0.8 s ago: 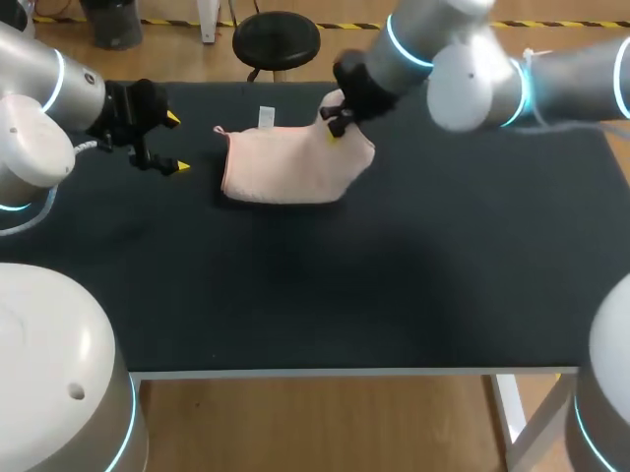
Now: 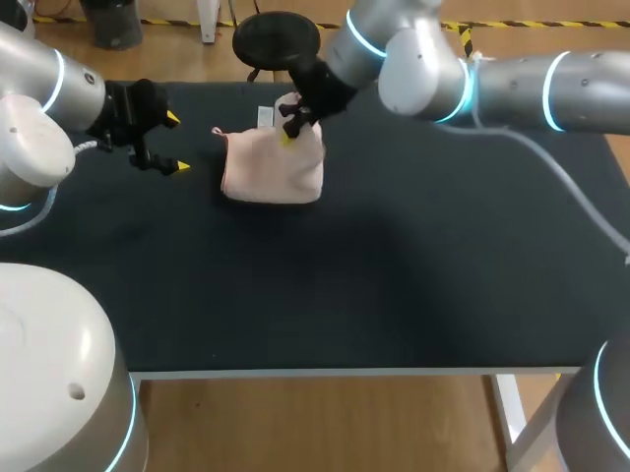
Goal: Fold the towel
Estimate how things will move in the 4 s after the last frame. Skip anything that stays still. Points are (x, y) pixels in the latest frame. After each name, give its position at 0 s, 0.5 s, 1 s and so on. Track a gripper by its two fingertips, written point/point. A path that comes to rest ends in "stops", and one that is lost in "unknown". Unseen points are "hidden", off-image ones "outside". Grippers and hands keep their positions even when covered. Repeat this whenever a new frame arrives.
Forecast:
robot's right gripper: (283, 146)/(286, 145) (256, 148)/(276, 143) (249, 147)/(268, 136) (264, 151)/(282, 139) (252, 161)/(258, 158) (245, 180)/(245, 179) (269, 157)/(278, 147) (339, 155)/(363, 144) (381, 153)/(401, 139)

